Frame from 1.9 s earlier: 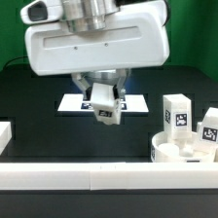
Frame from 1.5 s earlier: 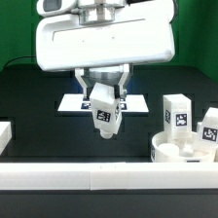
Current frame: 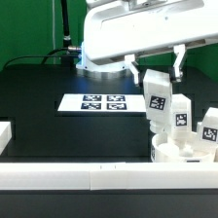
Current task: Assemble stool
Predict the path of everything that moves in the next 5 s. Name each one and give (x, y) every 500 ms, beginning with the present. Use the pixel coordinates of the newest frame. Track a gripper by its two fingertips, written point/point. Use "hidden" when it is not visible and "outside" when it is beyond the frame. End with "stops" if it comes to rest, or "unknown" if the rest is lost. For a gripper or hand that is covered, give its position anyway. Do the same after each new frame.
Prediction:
white stool leg: (158, 100) (162, 102) (163, 107) (162, 113) (165, 119) (166, 120) (166, 122) (165, 124) stops
gripper: (146, 85)/(169, 82) (152, 87)/(176, 83) (151, 91)/(173, 87) (150, 98)/(172, 95) (154, 104)/(176, 100) (155, 107)/(177, 103) (155, 110)/(177, 106) (147, 113)/(186, 106) (137, 102)/(182, 95) (141, 90)/(188, 81) (138, 94)/(184, 85)

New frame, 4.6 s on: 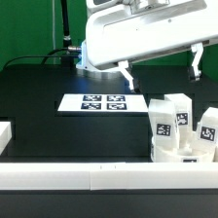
white stool leg: (164, 125) (164, 125) (164, 125) (164, 125) (164, 125) (164, 125) (164, 125) (165, 124) (167, 124) (173, 124) (185, 125)
white stool leg: (178, 118) (178, 118) (178, 118) (178, 118) (178, 118) (178, 118) (178, 118) (177, 118) (177, 118) (174, 119) (159, 121)
white stool leg: (207, 130) (207, 130) (207, 130) (207, 130) (207, 130) (207, 130) (207, 130) (206, 130) (207, 131) (209, 129) (205, 120)
gripper: (141, 91)/(188, 82) (138, 94)/(184, 84) (143, 95)/(188, 83) (154, 98)/(187, 85) (164, 110)/(178, 94) (165, 121)/(177, 103) (162, 124)/(175, 107) (166, 119)/(172, 110) (165, 120)/(176, 111) (165, 120)/(183, 114) (172, 120)/(195, 115)

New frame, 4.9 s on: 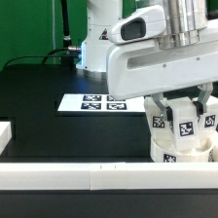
white stool leg: (184, 125) (188, 125) (196, 126) (203, 128) (210, 131) (211, 132) stops
white stool leg: (159, 121) (157, 123) (160, 130) (166, 133) (171, 134) stops
white stool leg: (207, 120) (199, 117) (190, 119) (187, 121) (184, 122) stops
round white stool seat: (182, 149) (183, 149) (184, 152) (185, 153) stops
gripper: (172, 120)/(195, 115) (176, 118)/(200, 116) (186, 116)/(208, 117) (195, 115)/(211, 118) (205, 116)/(214, 122) (198, 106)/outside (194, 101)/outside (188, 100)/outside (192, 99)/outside (203, 99)/outside outside

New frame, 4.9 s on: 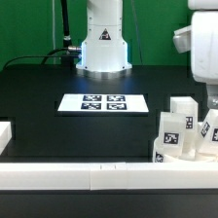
white stool leg: (211, 132) (211, 132) (211, 131) (209, 131) (208, 131) (209, 132) (209, 133) (207, 132) (204, 132) stops
white stool leg: (172, 135) (172, 135) (172, 135) (172, 134) (171, 134) (175, 135) (180, 137) (178, 137) stops
white stool leg: (184, 122) (184, 122) (183, 122) (181, 121) (179, 121) (177, 121) stops
gripper: (216, 106)/outside outside/(214, 106) (216, 123)/(213, 113) (216, 122)/(214, 113) (207, 122)/(216, 114) (205, 121)/outside (201, 120)/outside (199, 119)/outside (199, 118)/outside (202, 117)/outside (208, 116)/(214, 124)

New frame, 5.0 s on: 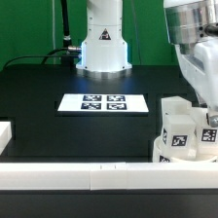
gripper: (208, 116)/(214, 124) (215, 116)/(212, 125) outside (208, 98)/outside (202, 96)/outside (195, 95)/outside (194, 99)/outside (210, 104)/outside (211, 113)/outside (206, 121)/outside (201, 124)/outside

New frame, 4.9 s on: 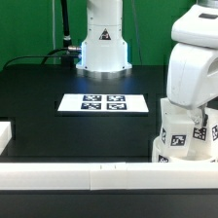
white stool leg: (204, 131) (206, 131) (208, 130) (209, 130) (208, 130) (207, 131) (208, 131) (210, 132) (209, 132) (208, 132) (207, 132)
white stool leg: (177, 136) (178, 136) (180, 136) (181, 137) (179, 137) (177, 136) (179, 136) (180, 136) (177, 136) (173, 134) (169, 131)
gripper: (201, 124)/outside (202, 122)/(215, 114) (202, 120)/(216, 115) (202, 119)/outside (201, 117)/outside (204, 116)/outside (208, 115)/outside (214, 116)/(216, 123) (216, 115)/(212, 122) (214, 110)/(209, 119) (216, 101)/(210, 117)

